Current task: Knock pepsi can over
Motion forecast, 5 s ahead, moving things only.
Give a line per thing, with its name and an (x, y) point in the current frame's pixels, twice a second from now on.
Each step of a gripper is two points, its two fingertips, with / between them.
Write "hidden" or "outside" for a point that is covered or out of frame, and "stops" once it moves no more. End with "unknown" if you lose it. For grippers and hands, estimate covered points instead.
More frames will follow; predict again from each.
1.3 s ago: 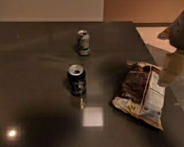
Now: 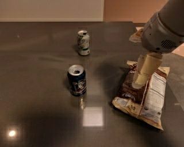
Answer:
blue pepsi can: (77, 80) (77, 80) (77, 80) (77, 80) (77, 80) (77, 80) (77, 80) (84, 77) (89, 77) (92, 78) (83, 83)
robot gripper: (136, 87)/(130, 40) (115, 89)/(110, 43) (97, 92)/(94, 48) (87, 96)/(85, 53) (79, 100)/(78, 57) (74, 94)/(74, 63) (72, 85)/(74, 66) (79, 83)/(78, 63) (85, 84)/(82, 64) (89, 87)/(85, 67) (91, 93)/(85, 64)

